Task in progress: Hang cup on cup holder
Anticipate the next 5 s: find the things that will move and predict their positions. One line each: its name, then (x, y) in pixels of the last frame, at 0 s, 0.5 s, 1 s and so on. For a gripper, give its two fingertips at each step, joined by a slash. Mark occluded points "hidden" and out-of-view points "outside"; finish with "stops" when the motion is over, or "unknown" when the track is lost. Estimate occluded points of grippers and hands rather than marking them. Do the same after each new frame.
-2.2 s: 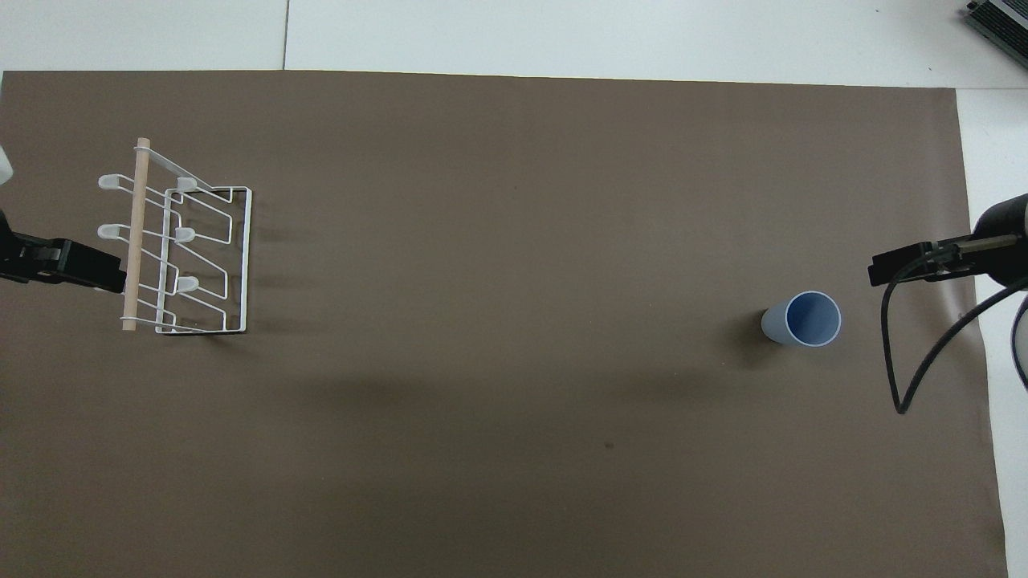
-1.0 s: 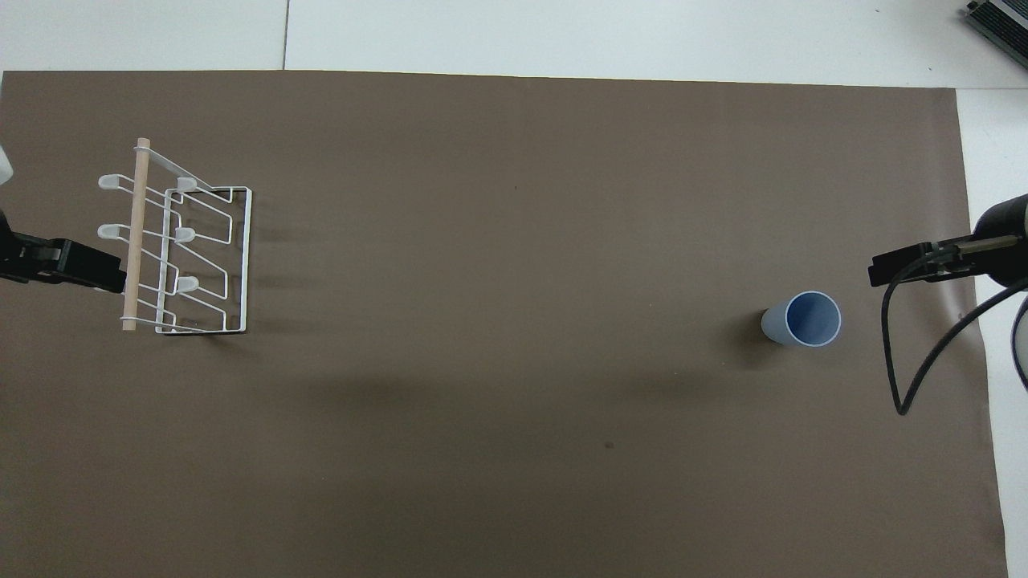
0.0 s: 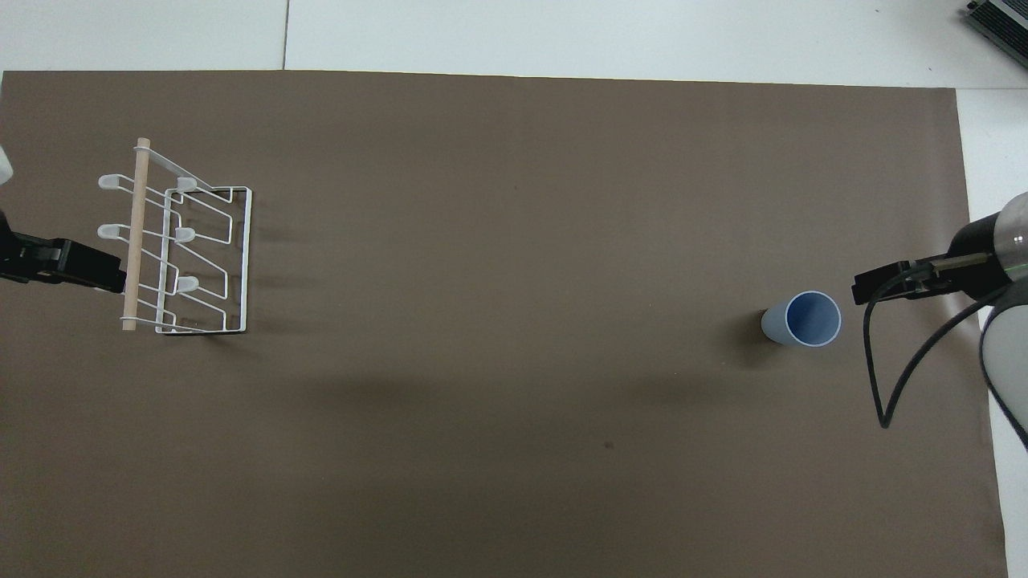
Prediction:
blue plastic cup: (802, 320) (802, 320) (802, 320) (802, 320) (800, 320) (797, 323) (794, 327) (796, 328) (802, 332) (817, 327) (850, 295)
robot's right gripper: (942, 287)/(861, 297) (864, 336)/(794, 350) (837, 343)/(773, 355) (823, 345)/(762, 354) (817, 345)/(758, 354) (817, 345)/(758, 353) (823, 345)/(766, 352) (805, 348)/(778, 351) (794, 349)/(790, 349) (797, 344)/(793, 344) (847, 297)/(843, 297)

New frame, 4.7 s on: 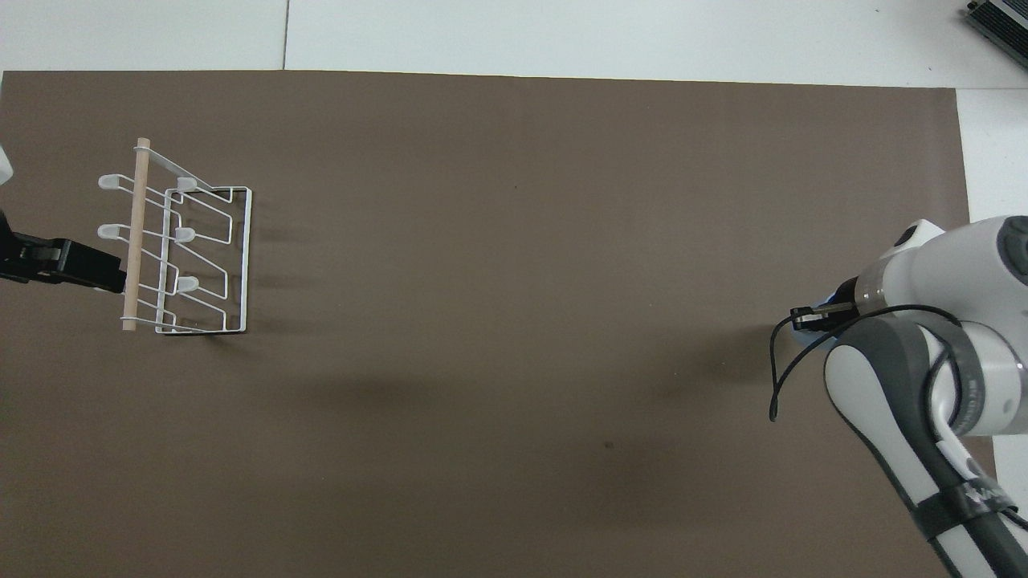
blue plastic cup: (827, 321) (868, 275) (884, 265) (846, 264) (724, 278) (601, 294) (491, 306) (420, 310) (406, 314) (392, 318) (389, 319)
robot's left gripper: (131, 285)/(48, 277) (131, 285)/(48, 277) (134, 286)/(51, 278) (130, 296)/(46, 287) (148, 300)/(69, 284) (202, 322)/(150, 272) (238, 352)/(223, 274) (267, 351)/(267, 264) (301, 336)/(300, 247) (351, 358)/(353, 270) (359, 365)/(359, 278)
robot's right gripper: (814, 329)/(810, 330) (856, 278)/(851, 279) (866, 272)/(861, 273) (837, 273)/(832, 274) (691, 286)/(686, 287) (576, 304)/(571, 304) (472, 289)/(468, 286) (409, 279)/(406, 275) (407, 280)/(405, 274) (390, 283)/(388, 278) (390, 286)/(387, 281)

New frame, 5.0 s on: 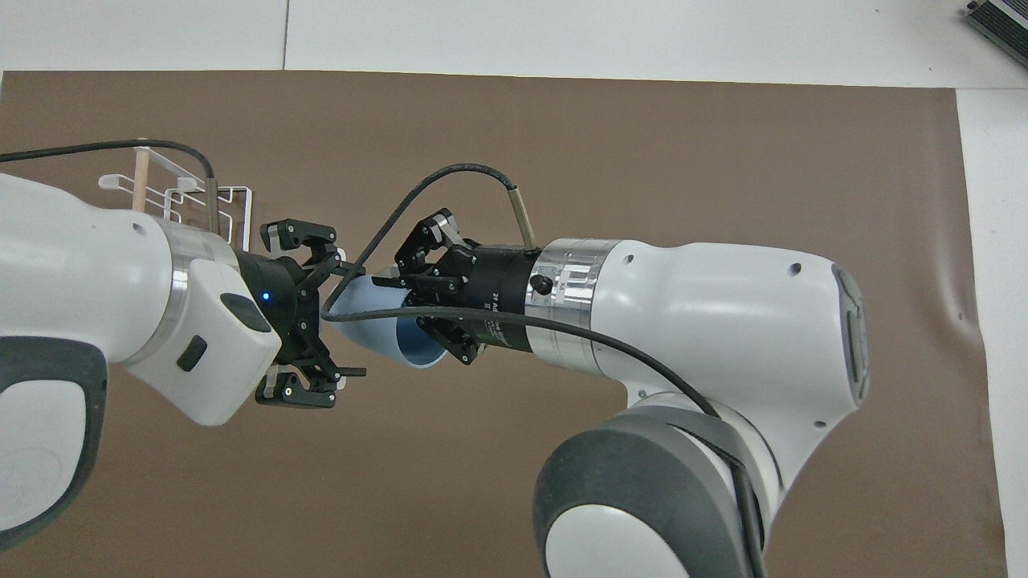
blue plastic cup: (389, 320) (389, 320) (389, 319) (390, 316) (381, 311) (331, 293) (271, 280) (208, 264) hidden (138, 186) hidden
robot's left gripper: (360, 365)/(360, 277) (374, 361)/(370, 274) (375, 348)/(372, 277) (375, 348)/(372, 279) (372, 346)/(368, 279) (336, 332)/(330, 267) (247, 315)/(243, 251) (173, 302)/(170, 238) (172, 281)/(166, 220) (152, 234)/(147, 173) (134, 206)/(134, 146)
robot's right gripper: (390, 286)/(388, 281) (390, 284)/(388, 279) (390, 285)/(389, 280) (392, 286)/(388, 274) (400, 302)/(383, 255) (402, 304)/(383, 253) (401, 304)/(383, 252) (406, 289)/(391, 262) (494, 252)/(473, 239) (630, 254)/(603, 254) (800, 266)/(773, 267)

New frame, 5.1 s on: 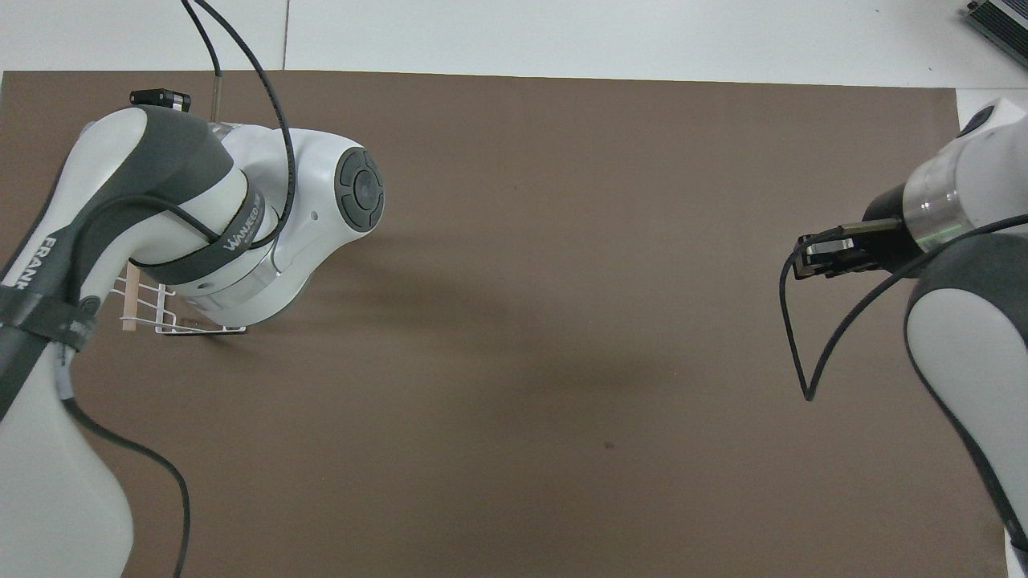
blue plastic cup: hidden (112, 135) (108, 144) (126, 163) (157, 177) hidden (218, 198) stops
robot's left gripper: (129, 194)/(130, 135) (124, 177)/(127, 118) (120, 184)/(123, 127) (133, 200)/(136, 146) (135, 208)/(137, 140) (128, 213)/(127, 141) (87, 251)/(50, 174) (48, 299)/outside (97, 307)/(14, 270) (154, 292)/(68, 288) (154, 288)/(68, 286)
robot's right gripper: (827, 270)/(799, 272) (891, 275)/(851, 278) (944, 270)/(864, 272) (966, 255)/(880, 264) (959, 250)/(870, 261) (943, 253)/(858, 260) stops

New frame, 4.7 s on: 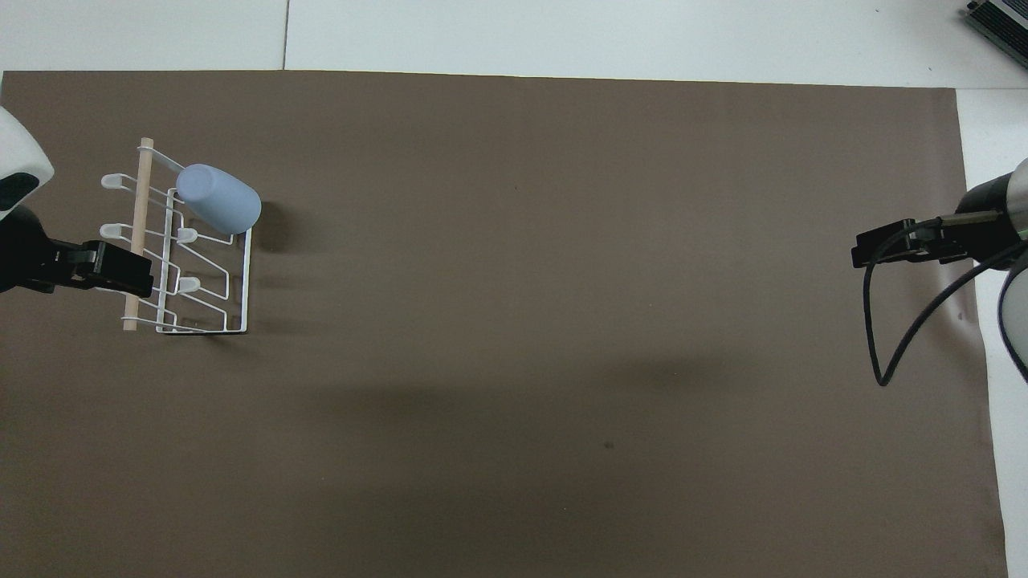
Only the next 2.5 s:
robot's left gripper: (157, 289)/(71, 287) (155, 289)/(68, 286) (167, 290)/(79, 285) (141, 284)/(55, 285) (118, 282)/(32, 287) (100, 287)/(15, 284)

